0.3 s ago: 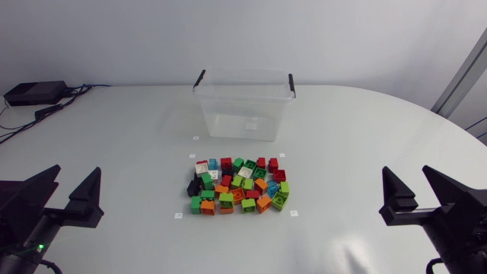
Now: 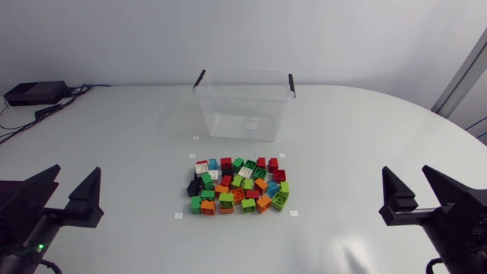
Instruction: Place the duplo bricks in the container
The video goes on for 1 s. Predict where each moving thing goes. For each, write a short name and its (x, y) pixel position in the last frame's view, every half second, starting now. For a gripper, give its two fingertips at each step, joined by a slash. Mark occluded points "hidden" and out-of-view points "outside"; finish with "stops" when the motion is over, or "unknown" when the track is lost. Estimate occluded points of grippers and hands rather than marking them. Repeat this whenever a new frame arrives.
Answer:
robot's left gripper: (63, 169)/(106, 172) (53, 142)/(98, 147) (114, 143)/(150, 151)
robot's right gripper: (378, 171)/(419, 170) (382, 162)/(425, 161) (364, 151)/(403, 149)

